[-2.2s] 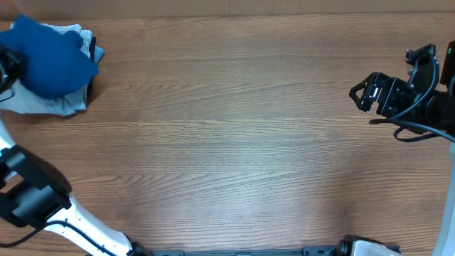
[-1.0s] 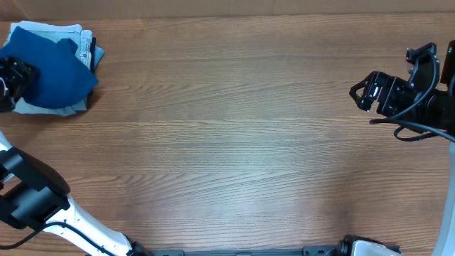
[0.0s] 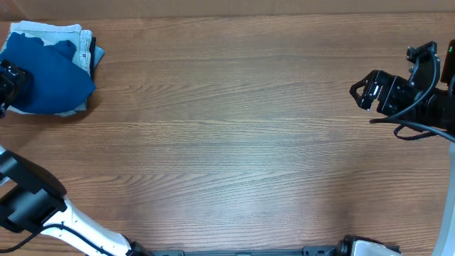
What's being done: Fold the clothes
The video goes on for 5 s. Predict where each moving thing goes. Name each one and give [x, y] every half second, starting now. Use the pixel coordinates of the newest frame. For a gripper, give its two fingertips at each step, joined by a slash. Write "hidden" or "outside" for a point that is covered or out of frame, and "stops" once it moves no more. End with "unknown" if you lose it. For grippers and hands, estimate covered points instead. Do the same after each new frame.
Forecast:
dark blue garment: [45, 75] [43, 64] stops
robot's left gripper: [11, 102]/[30, 76] [2, 52]/[4, 48] [25, 76]/[37, 61] outside/[1, 45] [9, 61]/[9, 61] [37, 76]/[37, 76] [27, 65]/[36, 55] [73, 77]/[92, 74] [106, 88]/[159, 96] [117, 83]/[167, 89] [119, 82]/[168, 88]
robot's right gripper: [350, 90]/[385, 105] [350, 91]/[385, 106] [349, 95]/[384, 110] [350, 93]/[385, 108] [350, 90]/[385, 105] [349, 96]/[384, 111] [352, 81]/[388, 94] [348, 70]/[385, 72] [340, 73]/[376, 72] stops

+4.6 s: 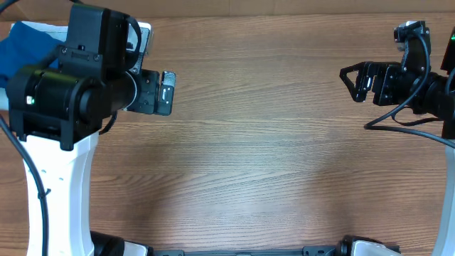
robot's left gripper: [118, 82]/[167, 88] [119, 82]/[168, 88] [119, 82]/[168, 88] [119, 82]/[168, 88] [119, 82]/[168, 89] [119, 82]/[168, 88] [119, 83]/[168, 89] [117, 76]/[167, 82] [119, 86]/[164, 95] [137, 143]/[175, 151] [139, 155]/[176, 163]
robot's right gripper: [340, 74]/[376, 72] [340, 74]/[376, 72] [357, 72]/[405, 61] [327, 154]/[367, 141] [314, 173]/[348, 161] stops

